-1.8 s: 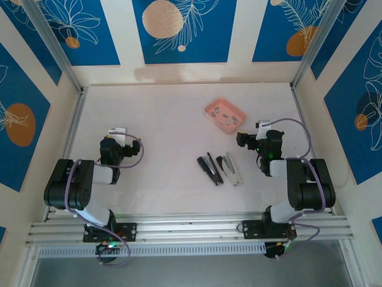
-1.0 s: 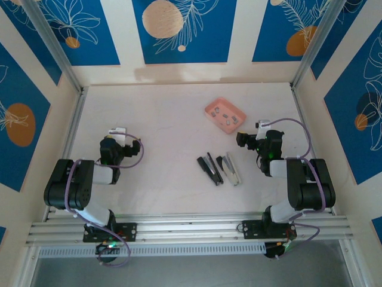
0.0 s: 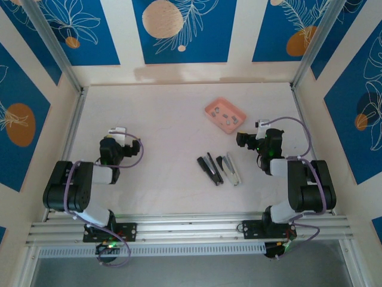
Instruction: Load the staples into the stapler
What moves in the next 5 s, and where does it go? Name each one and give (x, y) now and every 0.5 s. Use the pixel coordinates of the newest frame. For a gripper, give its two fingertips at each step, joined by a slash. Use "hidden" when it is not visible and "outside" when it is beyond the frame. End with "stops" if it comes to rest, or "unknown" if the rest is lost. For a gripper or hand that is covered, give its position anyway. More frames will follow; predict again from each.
black stapler: (211, 169) (211, 169) (211, 169) (211, 169) (208, 165) (199, 156) (192, 152) (191, 152) (188, 153) (183, 157) (180, 159)
robot's left gripper: (116, 136)/(136, 138) (125, 117)/(142, 119) (142, 138)/(156, 139) (144, 141)/(158, 141) (148, 142)/(159, 141) (168, 139)/(177, 141) (179, 143)/(186, 146) (182, 142)/(187, 145) (182, 143)/(184, 145) (180, 152)/(182, 156) (181, 153)/(183, 158)
robot's right gripper: (241, 132)/(259, 132) (229, 121)/(249, 121) (205, 174)/(222, 169) (205, 176)/(221, 171) (208, 172)/(215, 170) (195, 161)/(201, 157) (187, 159)/(193, 155) (186, 159)/(191, 155) (186, 157)/(195, 151) (204, 148)/(214, 148) (191, 154)/(200, 155)

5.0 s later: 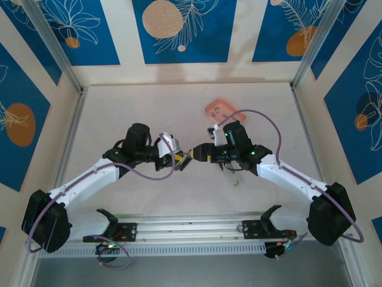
black stapler: (180, 159) (180, 160) (178, 160) (177, 146) (184, 144) (189, 143) (190, 144) (195, 149) stops
robot's left gripper: (181, 153)/(183, 158) (180, 154)/(181, 158) (180, 147)/(181, 152) (182, 127)/(184, 132) (184, 125)/(185, 130) (188, 123)/(189, 128) (189, 123)/(190, 129) (169, 106)/(184, 123) (139, 127)/(161, 131) (137, 133)/(159, 135) (137, 134)/(159, 136)
robot's right gripper: (191, 154)/(200, 155) (191, 155)/(197, 157) (197, 161)/(204, 165) (194, 166)/(202, 170) (195, 158)/(203, 150) (188, 156)/(191, 142) (185, 151)/(185, 143) (188, 146)/(190, 144) (192, 150)/(195, 150) (193, 147)/(196, 147) (191, 145)/(197, 145)

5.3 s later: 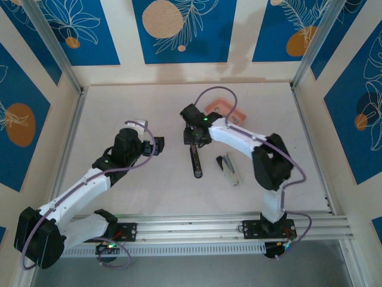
light grey stapler: (229, 169) (229, 169) (229, 169) (229, 169) (231, 168) (232, 166) (220, 157) (206, 153) (198, 152) (194, 152) (192, 151)
robot's left gripper: (138, 134)/(160, 137) (144, 137)/(164, 140) (146, 136)/(166, 140) (152, 138)/(168, 142) (154, 138)/(169, 142) (158, 139)/(172, 143) (168, 136)/(179, 140) (180, 134)/(188, 140) (182, 134)/(190, 140) stops
robot's right gripper: (190, 139)/(201, 139) (218, 163)/(235, 161) (219, 168)/(235, 165) (223, 175)/(238, 173) (226, 177)/(236, 176) (225, 168)/(232, 170) (214, 160)/(220, 160) (197, 157)/(202, 154) (191, 160)/(197, 157) (187, 157)/(193, 154) (185, 158)/(190, 155)

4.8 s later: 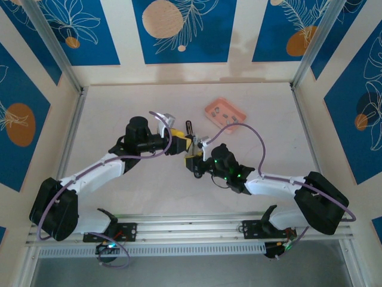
light grey stapler: (192, 152) (191, 150) (190, 149) (189, 149) (186, 151) (183, 153) (185, 156) (183, 157) (182, 152) (182, 143) (185, 138)
robot's left gripper: (184, 135)/(191, 141) (186, 136)/(192, 142) (187, 137)/(192, 142) (189, 140)/(190, 142) (185, 144)/(187, 148) (185, 146)/(187, 150) (185, 149)/(187, 153) (183, 148)/(185, 151) (183, 140)/(185, 144) (183, 130)/(185, 134) (182, 124)/(185, 128)
robot's right gripper: (186, 158)/(191, 155) (184, 157)/(190, 154) (183, 154)/(188, 151) (183, 155)/(190, 152) (198, 139)/(206, 138) (194, 143)/(200, 143) (201, 149)/(206, 151) (199, 152)/(205, 154) (202, 158)/(208, 161) (199, 155)/(207, 157) (199, 146)/(206, 135)

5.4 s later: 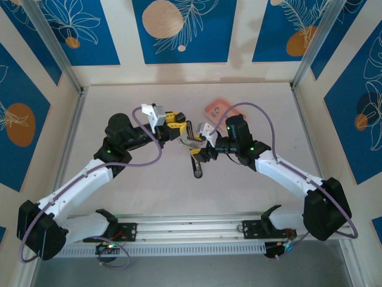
light grey stapler: (189, 133) (189, 134) (190, 135) (191, 135) (193, 136) (193, 143) (185, 149) (178, 149) (178, 149) (179, 151) (178, 153)
robot's left gripper: (184, 118)/(186, 123) (185, 115)/(187, 120) (186, 116)/(188, 121) (189, 119)/(190, 124) (190, 120)/(191, 125) (179, 109)/(188, 127) (144, 119)/(166, 127) (119, 134)/(142, 132) stops
robot's right gripper: (190, 152)/(195, 138) (184, 159)/(187, 147) (202, 148)/(205, 134) (196, 143)/(195, 128) (191, 145)/(189, 138) (190, 147)/(190, 143) (179, 153)/(182, 151) (175, 149)/(179, 149) (177, 147)/(182, 147) (176, 151)/(183, 151) (176, 152)/(181, 151)

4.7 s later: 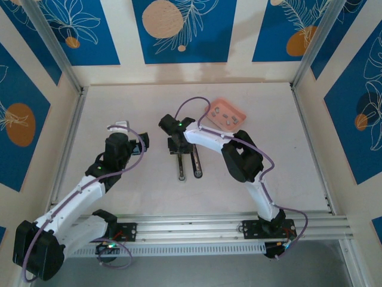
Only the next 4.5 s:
pink tray of staples: (225, 115) (225, 115) (225, 115) (225, 115) (225, 115) (225, 116) (223, 123) (221, 142) (220, 146) (219, 148)
robot's left gripper: (120, 136)/(142, 134) (121, 137)/(143, 134) (121, 136)/(143, 134) (128, 136)/(149, 135) (129, 136)/(150, 134) (129, 136)/(150, 134) (129, 135)/(150, 133) (130, 135)/(151, 133) (136, 138)/(156, 138) (137, 140)/(157, 139)
robot's right gripper: (175, 152)/(182, 151) (175, 152)/(182, 151) (174, 142)/(185, 140) (214, 123)/(224, 121) (216, 125)/(225, 123) (215, 129)/(224, 128) (213, 139)/(221, 138) (209, 157)/(217, 157) (211, 147)/(219, 147) (216, 146)/(222, 145)

